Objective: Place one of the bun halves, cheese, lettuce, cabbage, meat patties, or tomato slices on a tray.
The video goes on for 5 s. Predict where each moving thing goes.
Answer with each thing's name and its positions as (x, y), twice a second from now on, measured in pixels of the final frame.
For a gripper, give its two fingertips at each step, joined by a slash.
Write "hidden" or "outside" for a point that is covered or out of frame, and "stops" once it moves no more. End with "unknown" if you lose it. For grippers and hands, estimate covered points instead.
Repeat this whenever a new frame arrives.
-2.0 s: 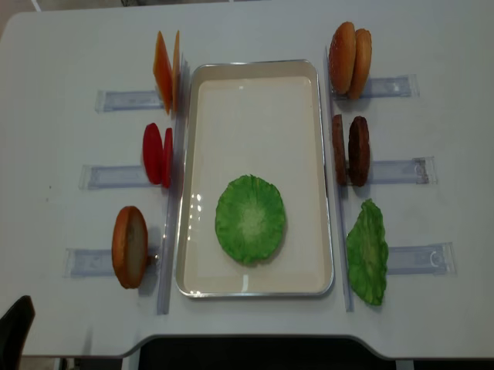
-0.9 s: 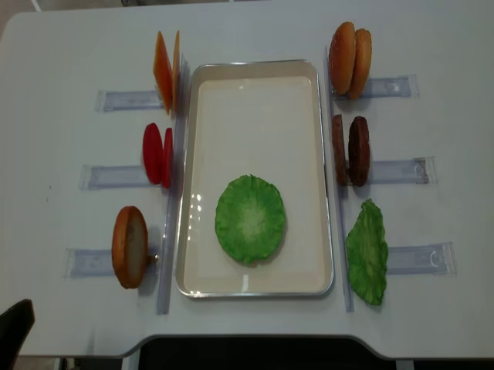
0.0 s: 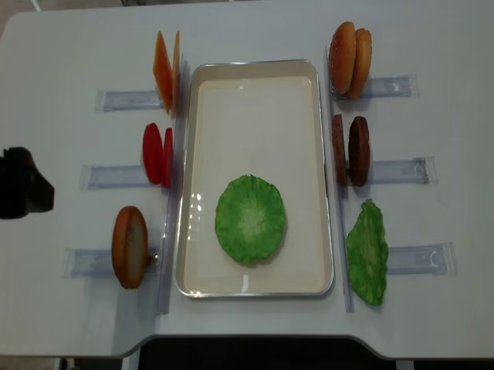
black robot gripper: (17, 217)/(52, 209) (23, 167)/(65, 161) (28, 116)/(77, 113) (34, 104)/(84, 102) (63, 103)/(113, 104) (108, 104)/(157, 105) (130, 118)/(177, 119) (147, 136)/(192, 139) (153, 148)/(195, 152) (158, 155)/(196, 159) (164, 158)/(190, 161)

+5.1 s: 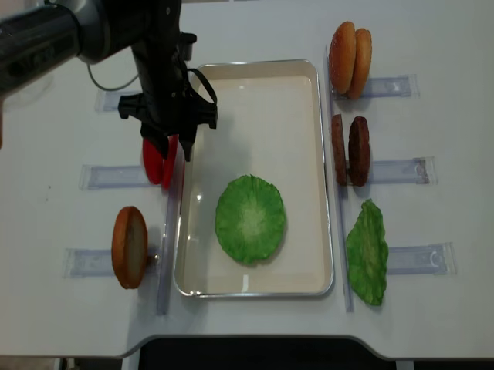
red tomato slice: (170, 160) (169, 161) (167, 160) (166, 159) (170, 152) (176, 143) (181, 141) (199, 156) (233, 182) (250, 197) (253, 201)
black robot gripper: (165, 159)/(188, 162) (164, 163)/(181, 166) (164, 163)/(175, 165) (163, 163)/(171, 165) (165, 156)/(174, 157) (170, 148)/(178, 148) (173, 147)/(180, 146) (187, 163)/(194, 161) (218, 191)/(226, 189) (235, 208)/(242, 206) (237, 212)/(245, 210)

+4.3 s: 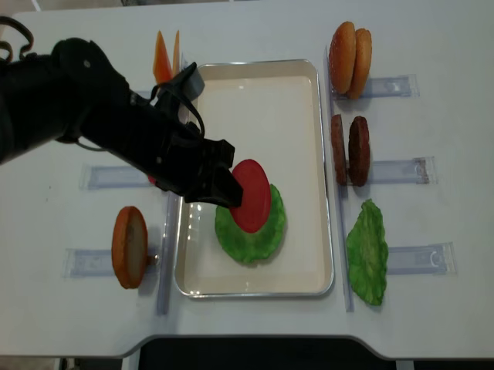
red tomato slice: (249, 196) (252, 200) (254, 204) (256, 209) (253, 212) (250, 213) (249, 216) stops
black robot gripper: (234, 207)/(242, 204) (236, 211)/(244, 208) (239, 215)/(246, 212) (241, 220)/(248, 218) (237, 223)/(250, 219) (232, 226)/(253, 220) (211, 226)/(236, 223) (188, 226)/(218, 226) (149, 214)/(185, 217) (101, 199)/(142, 203) (38, 178)/(81, 178)

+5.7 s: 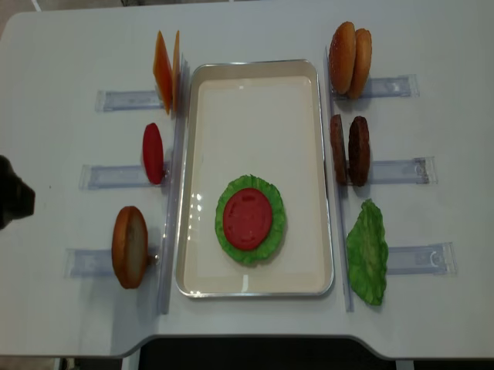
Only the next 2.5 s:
black robot gripper: (2, 229)/(33, 214) (0, 302)/(8, 287) (0, 305)/(12, 291) (0, 307)/(17, 295) (20, 304)/(31, 298) (37, 301)/(42, 299)

